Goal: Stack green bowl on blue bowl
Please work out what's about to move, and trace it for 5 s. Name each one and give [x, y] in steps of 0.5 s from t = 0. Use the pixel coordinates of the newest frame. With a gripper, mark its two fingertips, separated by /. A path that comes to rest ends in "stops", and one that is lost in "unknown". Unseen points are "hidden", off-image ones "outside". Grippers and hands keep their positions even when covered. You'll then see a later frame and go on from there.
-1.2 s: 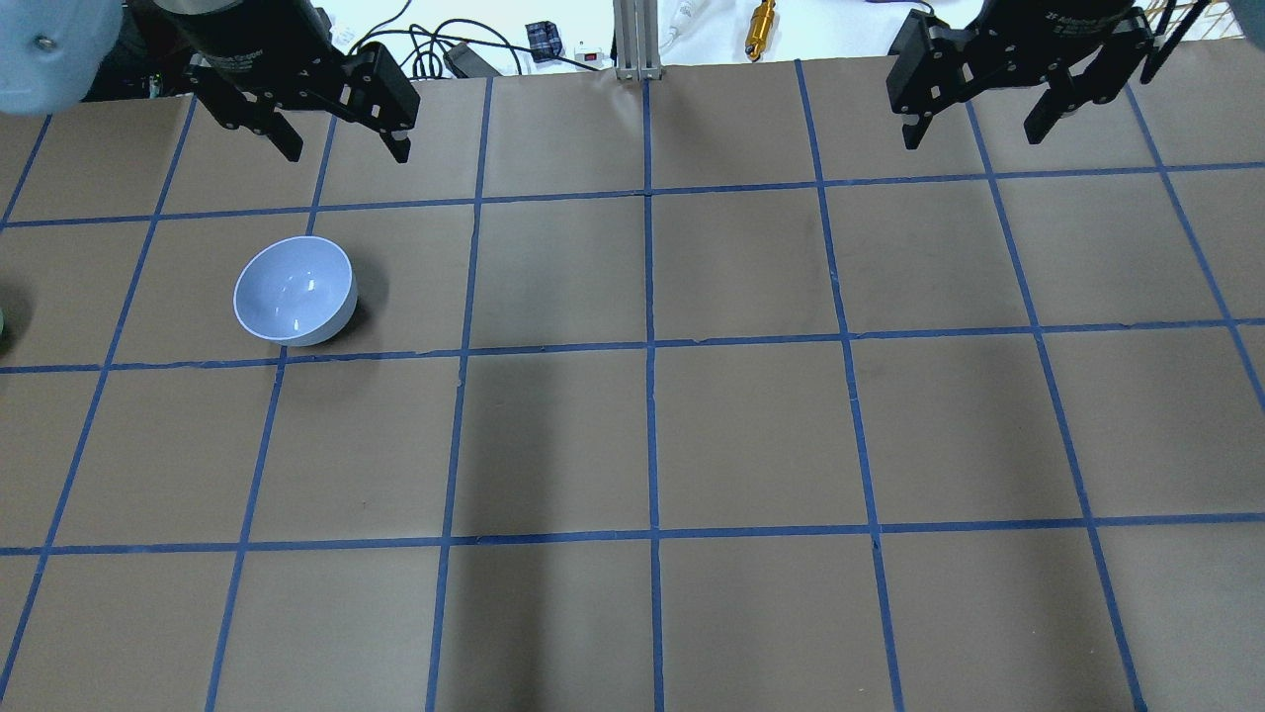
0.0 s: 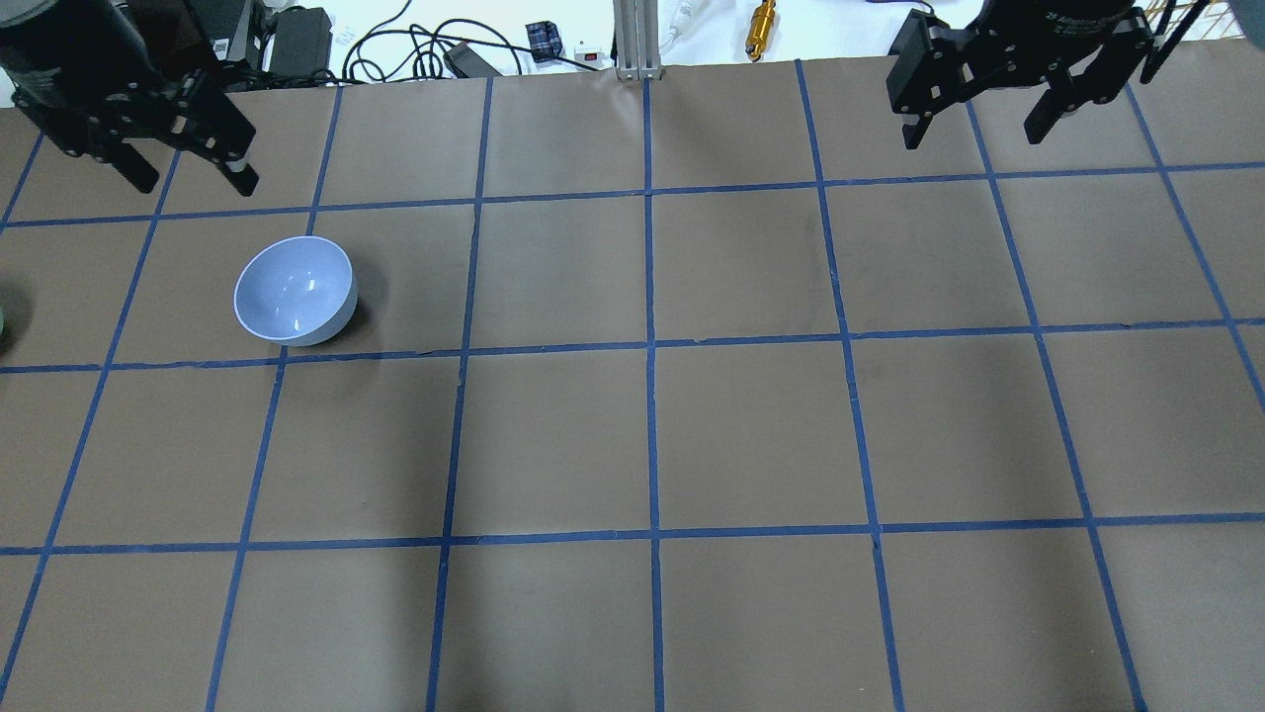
green bowl: [0, 312] [0, 312] [0, 312] [0, 312] [0, 312] [0, 308] [0, 294] [0, 279] [61, 241] [204, 223] [244, 242]
robot's left gripper: [158, 185]/[251, 188] outside/[6, 255] outside outside outside outside outside outside [30, 295]/[29, 299] [186, 275]/[185, 279] [256, 291]/[255, 295]

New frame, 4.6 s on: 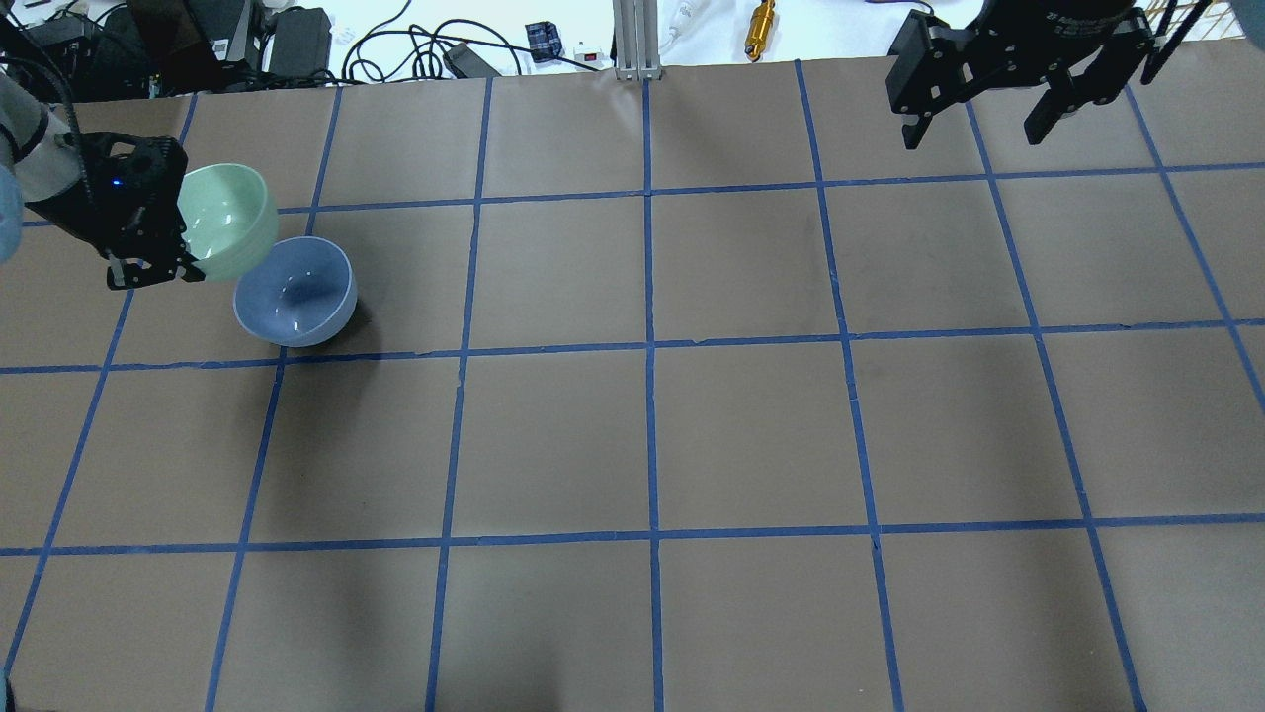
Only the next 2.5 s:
green bowl: [219, 222] [247, 244] [274, 267] [294, 285] stops
robot's left gripper: [198, 274]/[197, 277] [260, 296]/[259, 299] [269, 315]/[269, 320] [246, 274]/[243, 330] [205, 221]/[233, 280] [313, 225]/[387, 259]

